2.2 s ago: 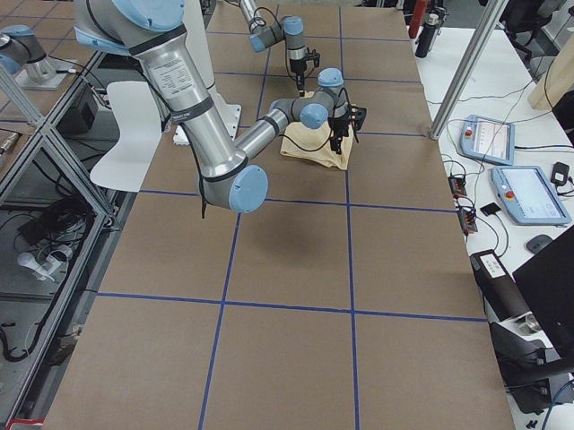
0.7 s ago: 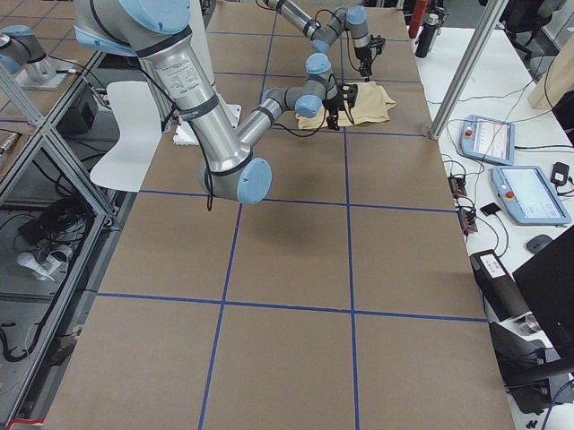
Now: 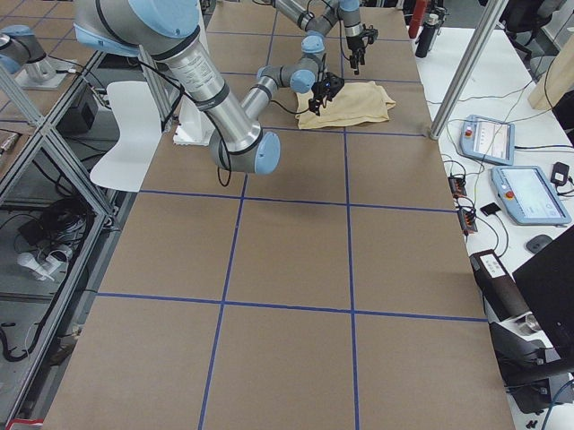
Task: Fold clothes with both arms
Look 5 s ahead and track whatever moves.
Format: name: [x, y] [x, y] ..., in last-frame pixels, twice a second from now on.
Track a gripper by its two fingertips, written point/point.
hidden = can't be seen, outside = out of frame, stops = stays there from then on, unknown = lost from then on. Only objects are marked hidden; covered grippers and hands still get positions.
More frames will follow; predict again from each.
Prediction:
pale yellow shirt: [344, 105] [344, 105] [344, 105] [344, 105] [344, 105] [345, 104] [340, 107] [333, 111] [327, 114] stops
robot's left gripper: [364, 65]/[358, 75] [363, 64]/[357, 74] [363, 64]/[357, 73] [362, 64]/[356, 73] [361, 64]/[356, 73] [361, 63]/[356, 72] [348, 65]/[343, 72] [306, 77]/[304, 82] [277, 91]/[278, 95] [274, 97]/[276, 99] [274, 98]/[275, 101]
robot's right gripper: [330, 102]/[319, 116] [319, 108]/[308, 117] [312, 114]/[302, 121] [310, 117]/[301, 124] [305, 120]/[303, 121] [305, 116]/[304, 117] [302, 120]/[301, 120] [290, 124]/[289, 125] [284, 122]/[283, 123] stops

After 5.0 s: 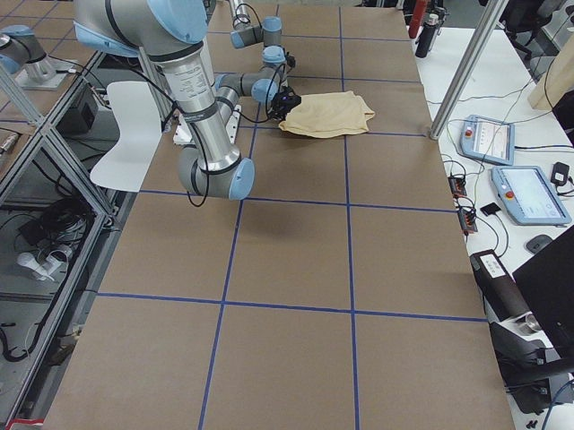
pale yellow shirt: [327, 114] [327, 114] [327, 114] [327, 114] [321, 116] [315, 118] [308, 120] [305, 122] [312, 124] [316, 123] [320, 122]
robot's left gripper: [273, 99]/[275, 101] [271, 101]/[273, 103] [271, 102]/[273, 104] [273, 102]/[275, 105] [275, 104]/[275, 105] [270, 99]/[270, 99] [261, 86]/[261, 86] [281, 90]/[281, 90] [312, 89]/[312, 89] [328, 92]/[328, 93] [332, 92]/[332, 94]
robot's right gripper: [284, 122]/[283, 123] [284, 122]/[283, 123] [284, 122]/[283, 123] [284, 122]/[283, 123] [284, 122]/[283, 123] [269, 119]/[268, 119] [257, 111]/[256, 112] [278, 113]/[277, 113] [310, 111]/[309, 112] [331, 117]/[330, 118] [342, 119]/[336, 126]

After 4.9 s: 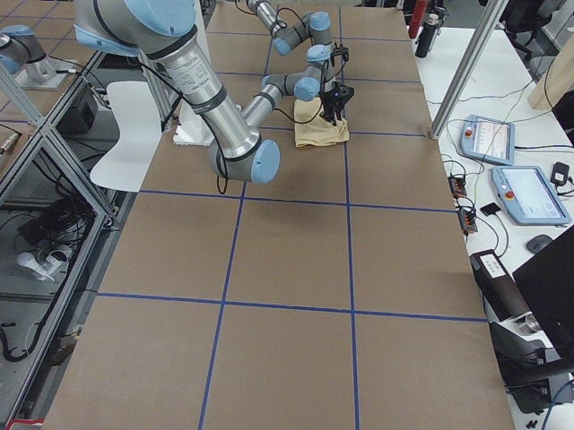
robot's left gripper: [332, 93]/[332, 94] [333, 80]/[332, 84] [336, 52]/[330, 59] [347, 15]/[337, 23] outside/[329, 2] outside/[316, 0] outside outside stops
robot's right gripper: [339, 121]/[335, 125] [350, 113]/[338, 127] [341, 136]/[332, 153] [327, 191]/[325, 213] [309, 256]/[312, 285] [293, 286]/[293, 317] [295, 283]/[293, 314] [296, 280]/[293, 312] stops

